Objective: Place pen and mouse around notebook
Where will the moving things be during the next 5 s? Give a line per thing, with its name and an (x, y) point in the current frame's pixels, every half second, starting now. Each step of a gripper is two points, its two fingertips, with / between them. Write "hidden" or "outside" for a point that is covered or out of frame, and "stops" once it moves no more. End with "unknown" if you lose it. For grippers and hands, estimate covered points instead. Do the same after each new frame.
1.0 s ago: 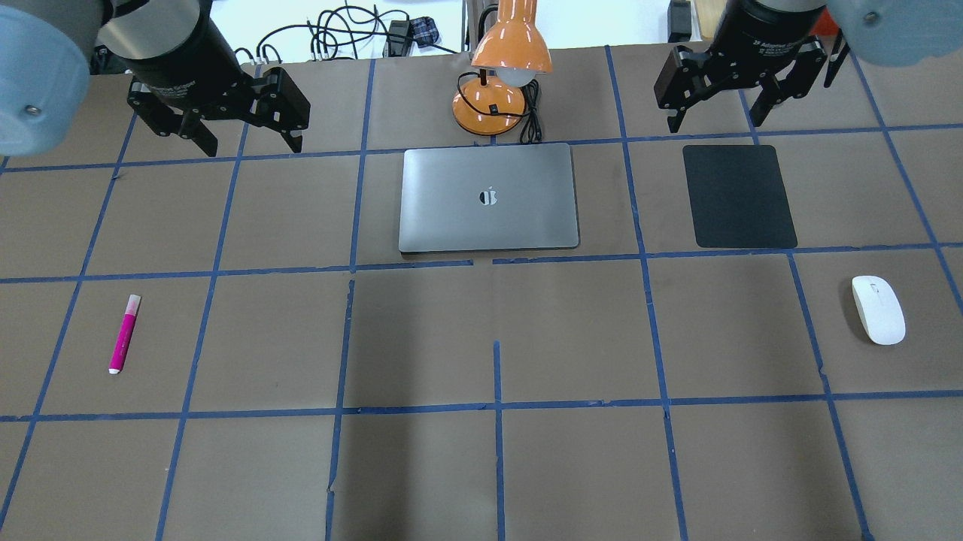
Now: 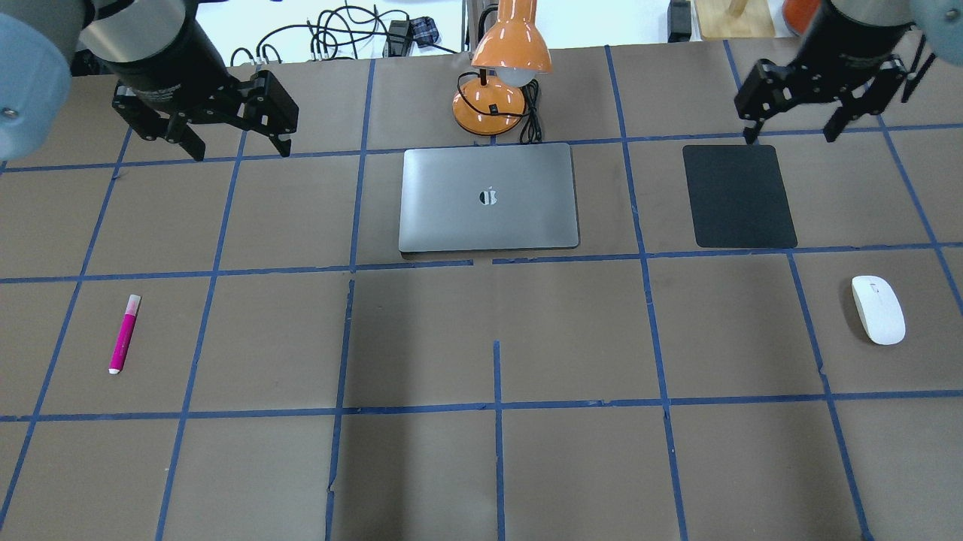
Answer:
pink marker pen: (123, 334) (123, 334) (123, 334) (123, 334) (124, 334) (132, 329) (165, 315) (291, 304) (418, 293) (477, 310) (500, 327)
white computer mouse: (877, 310) (877, 310) (877, 310) (877, 310) (877, 310) (881, 308) (878, 294) (821, 244) (765, 193) (741, 188) (734, 197)
robot's left gripper: (203, 155)/(281, 151) (79, 205)/(148, 199) (78, 285)/(131, 289) (114, 320)/(161, 324) (128, 323)/(152, 325) (134, 318)/(143, 319) (171, 290)/(180, 287) (286, 265)/(294, 259) (408, 279)/(413, 270) (474, 321)/(476, 312) (484, 332)/(486, 322)
robot's right gripper: (752, 143)/(826, 142) (863, 234)/(926, 226) (856, 308)/(911, 297) (850, 306)/(904, 296) (853, 305)/(906, 298) (859, 308)/(895, 304) (868, 287)/(908, 283) (807, 203)/(847, 198) (738, 171)/(774, 170) (723, 183)/(757, 183) (716, 182)/(765, 183)

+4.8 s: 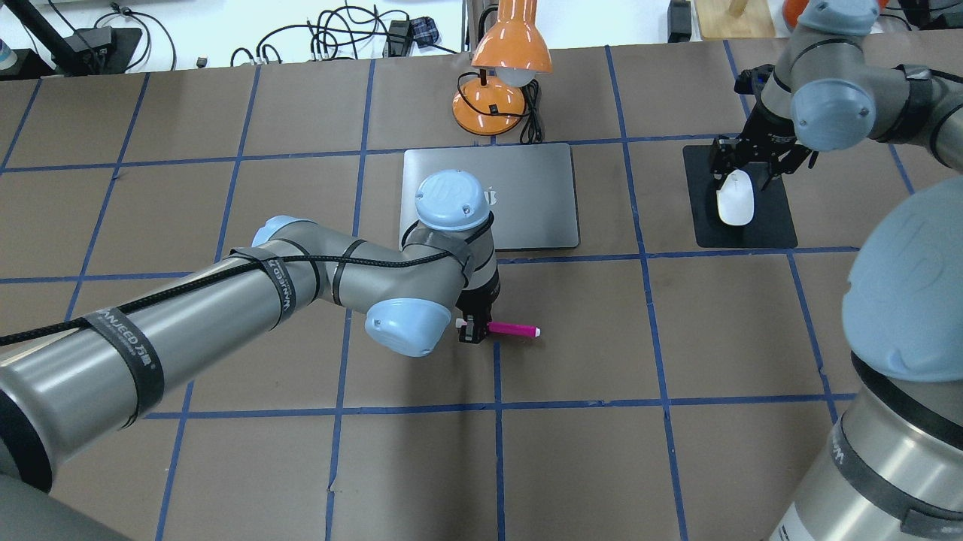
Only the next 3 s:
robot's left gripper: (483, 332)/(485, 323) (481, 332)/(487, 302) (434, 298)/(474, 255) (313, 239)/(383, 217) (230, 207)/(303, 202) (220, 205)/(294, 201) (206, 208)/(282, 202)
robot's right gripper: (719, 186)/(757, 187) (724, 167)/(778, 168) (707, 132)/(769, 127) (651, 123)/(721, 120) (652, 139)/(730, 138) (653, 121)/(731, 120) (661, 122)/(739, 120)

